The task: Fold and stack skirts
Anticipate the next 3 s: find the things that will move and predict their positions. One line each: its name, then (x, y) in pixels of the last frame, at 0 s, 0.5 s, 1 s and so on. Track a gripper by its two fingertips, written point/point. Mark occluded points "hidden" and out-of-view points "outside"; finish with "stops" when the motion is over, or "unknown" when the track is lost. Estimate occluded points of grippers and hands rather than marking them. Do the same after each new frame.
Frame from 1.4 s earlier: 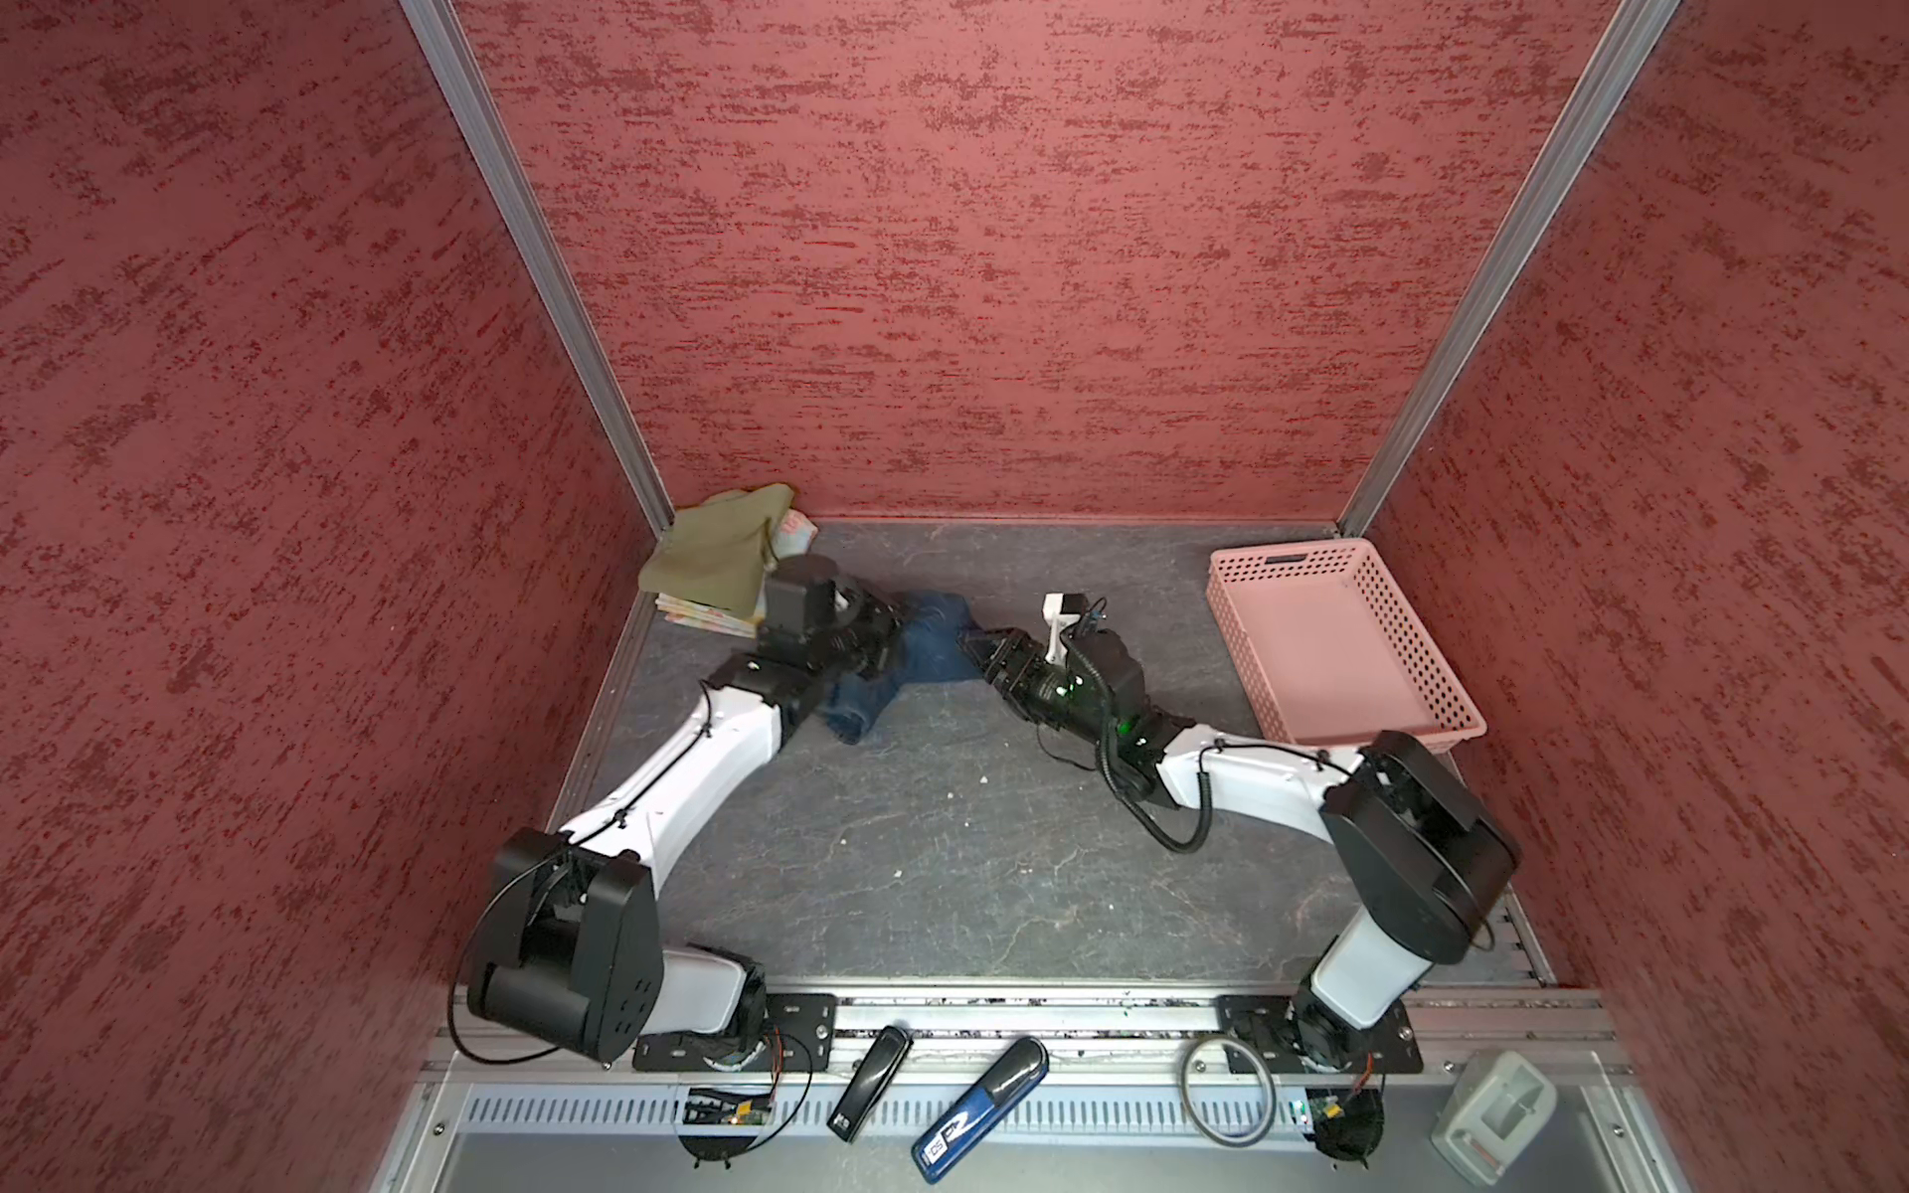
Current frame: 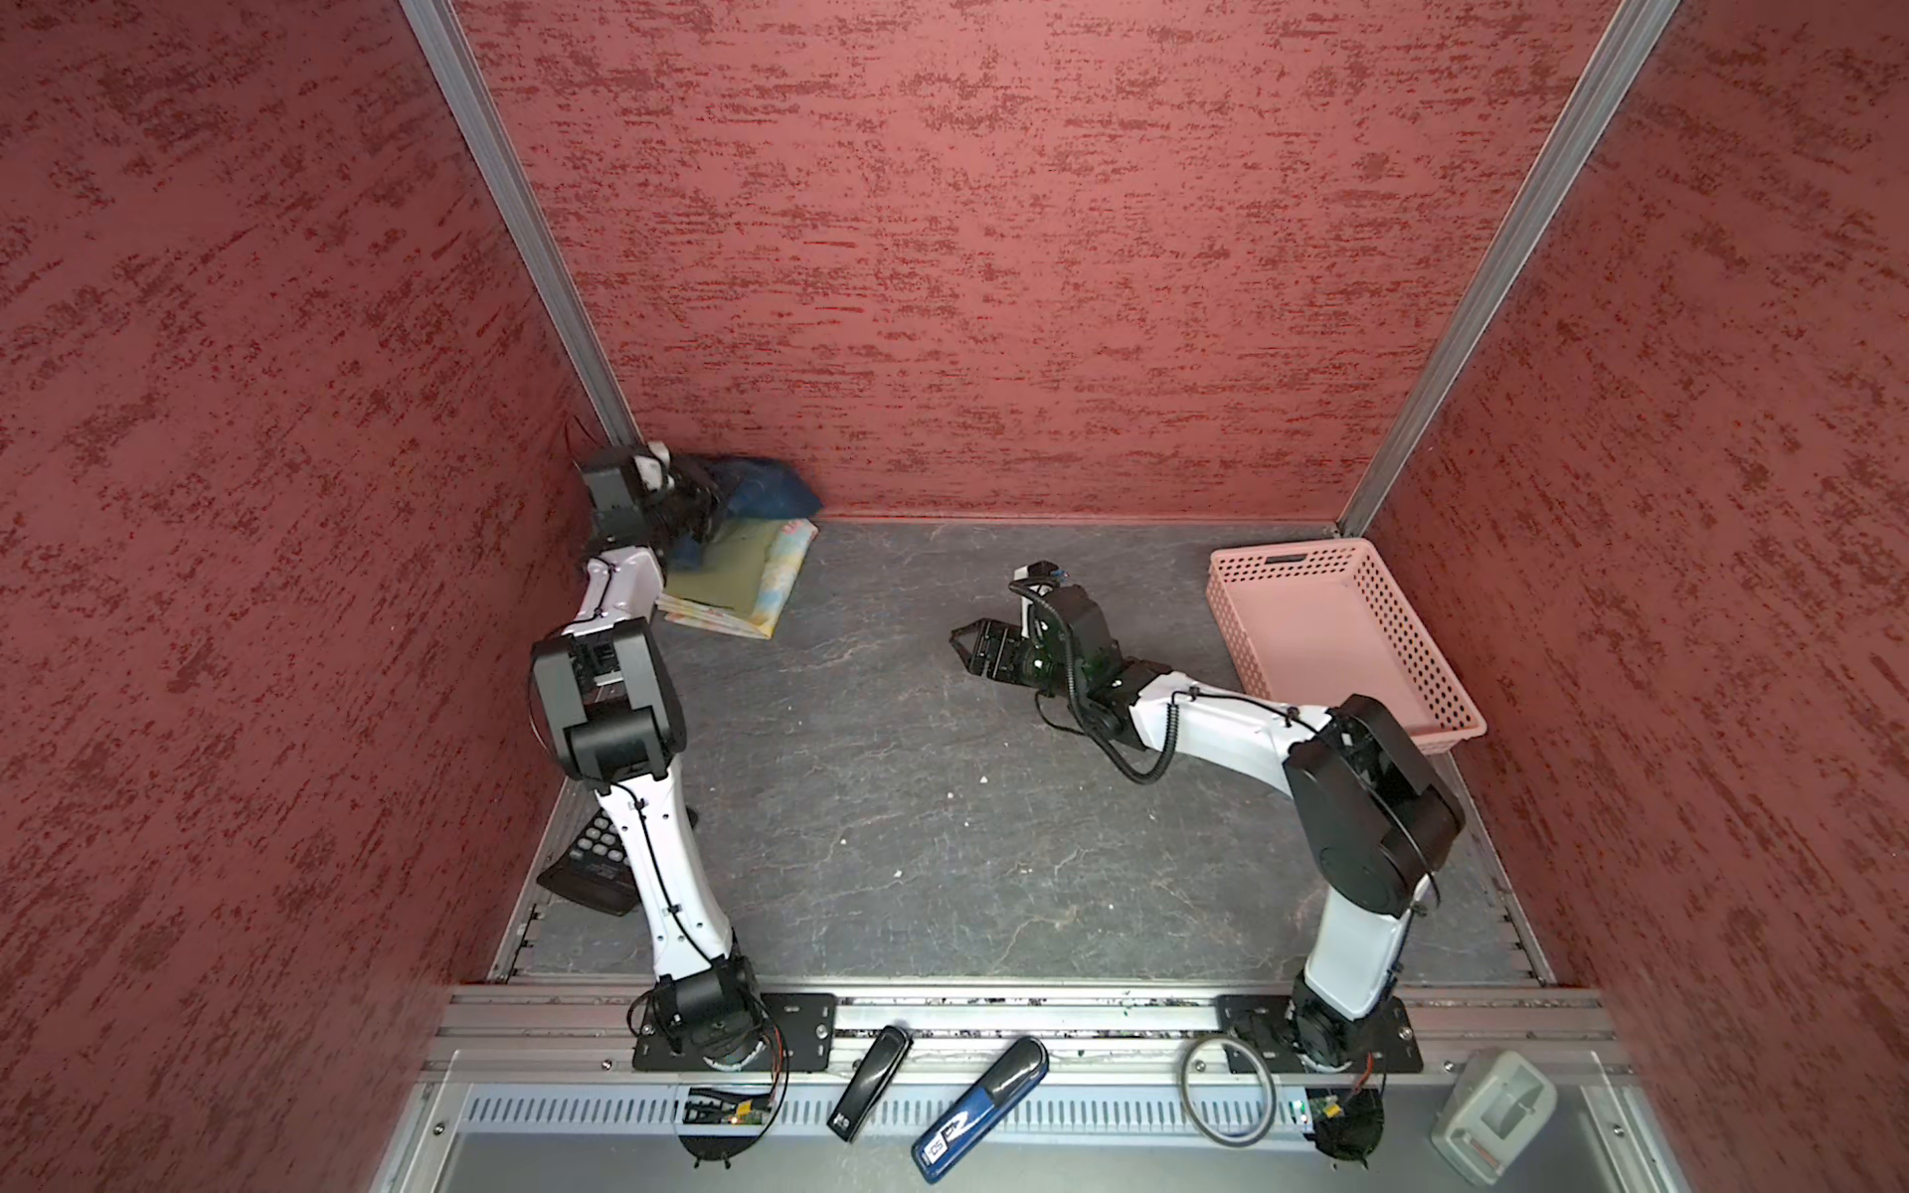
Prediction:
dark blue denim skirt: (737, 498) (728, 549) stops
robot's left gripper: (742, 477)/(743, 473) (733, 590)/(744, 558) (719, 582)/(766, 536) (716, 543)/(773, 518) (703, 574)/(743, 534) (733, 568)/(795, 552) (725, 643)/(795, 632)
robot's right gripper: (955, 635)/(997, 645) (969, 654)/(1015, 660) (1114, 615)/(1184, 616) (1234, 645)/(1309, 664) (1256, 642)/(1331, 664) (1261, 679)/(1333, 698) (1264, 662)/(1336, 681)

